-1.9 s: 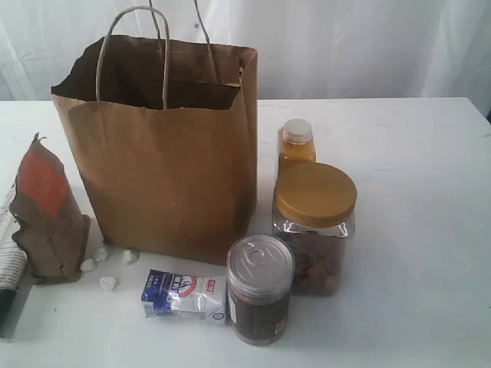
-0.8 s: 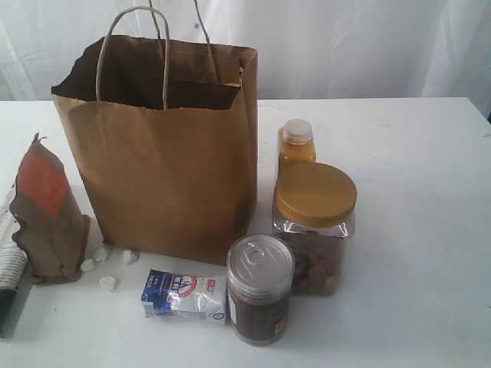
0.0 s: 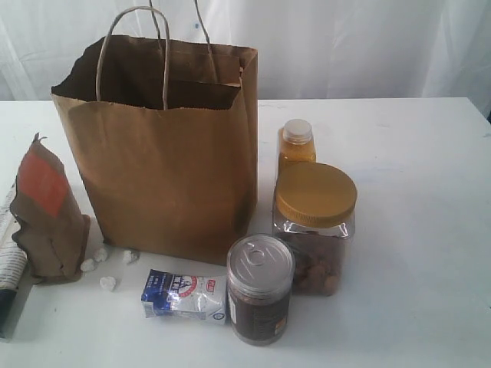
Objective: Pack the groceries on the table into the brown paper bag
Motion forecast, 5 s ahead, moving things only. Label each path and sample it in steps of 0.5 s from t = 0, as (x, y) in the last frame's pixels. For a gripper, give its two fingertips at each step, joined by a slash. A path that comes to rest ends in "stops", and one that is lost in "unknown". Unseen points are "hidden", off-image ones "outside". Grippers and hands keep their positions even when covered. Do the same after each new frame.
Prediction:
dark can with silver pull-tab lid: (260, 289) (260, 289) (260, 289) (260, 289) (260, 289) (260, 289) (260, 289) (260, 289) (277, 295) (324, 306) (275, 219)
robot's right gripper: outside outside (455, 193)/(455, 193) (296, 309)/(296, 309) (189, 259)/(190, 257) (208, 311)/(251, 222) (228, 293)/(301, 249) (210, 277)/(281, 246) (224, 280)/(281, 255) (281, 295)/(342, 262) (233, 190)/(310, 162)

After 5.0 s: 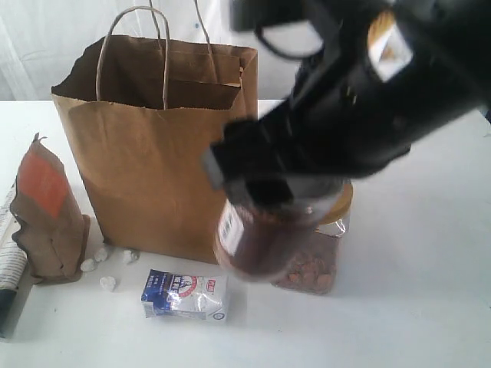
dark can with silver pull-tab lid: (275, 219) (261, 31) (199, 39) (197, 63) (206, 68) (208, 71) (211, 80) hidden hidden hidden hidden
robot's right gripper: (233, 190)/(310, 162) outside outside (138, 22)/outside (154, 24)/outside (156, 25)/outside (161, 45)/(221, 14) (171, 44)/(234, 10) (172, 26)/outside outside outside

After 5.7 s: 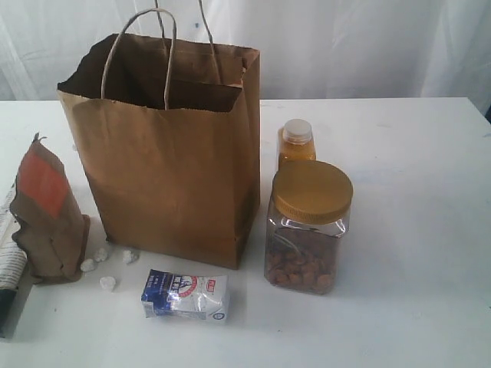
robot's right gripper: outside outside (413, 141)/(414, 141) (472, 37)/(472, 37) (474, 267)/(474, 267) outside outside outside outside stops

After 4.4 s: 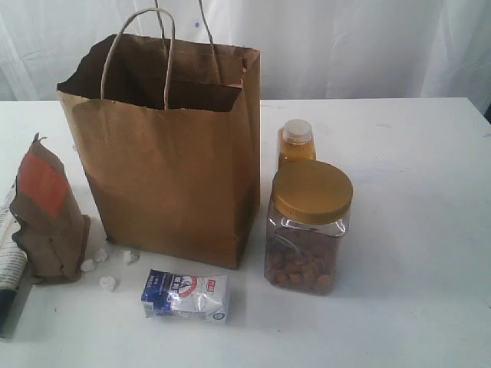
blue and white milk carton: (185, 296) (185, 296) (185, 296) (185, 296) (185, 296) (185, 295) (187, 295) (187, 284) (182, 289) (166, 314) (143, 203)
robot's left gripper: outside outside (59, 225)/(60, 228) (154, 214)/(152, 280) (163, 227)/(169, 282) (172, 240)/(180, 289) (166, 249)/(174, 296) (166, 250)/(173, 290) (149, 221)/(169, 251) (134, 245)/(148, 286) (86, 131)/(110, 177)

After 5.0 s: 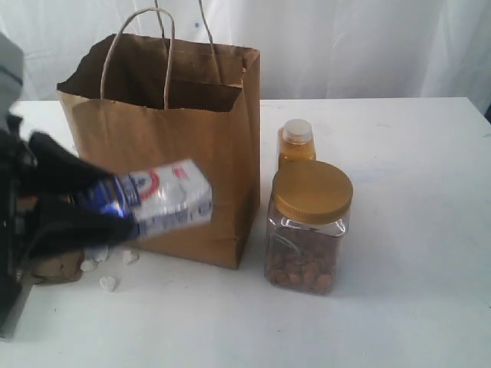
blue and white milk carton: (143, 203) hidden (129, 45) (128, 45) (132, 53) (132, 53) (134, 55) hidden hidden hidden hidden
robot's left gripper: (86, 131)/(110, 177) outside outside outside outside/(114, 6) outside/(114, 6) outside/(116, 10) outside/(131, 37) outside outside outside

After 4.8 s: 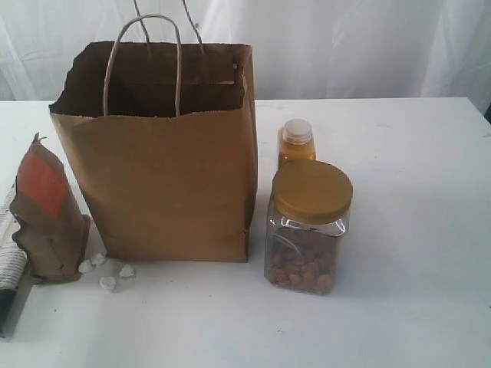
brown pouch with orange label: (48, 215) (48, 215) (48, 215) (48, 215) (48, 215) (48, 215) (48, 215) (48, 215) (48, 215) (43, 204) (35, 185)
robot's left gripper: outside outside outside outside outside outside outside outside outside/(15, 78) outside/(67, 145) (15, 135)/(30, 134)

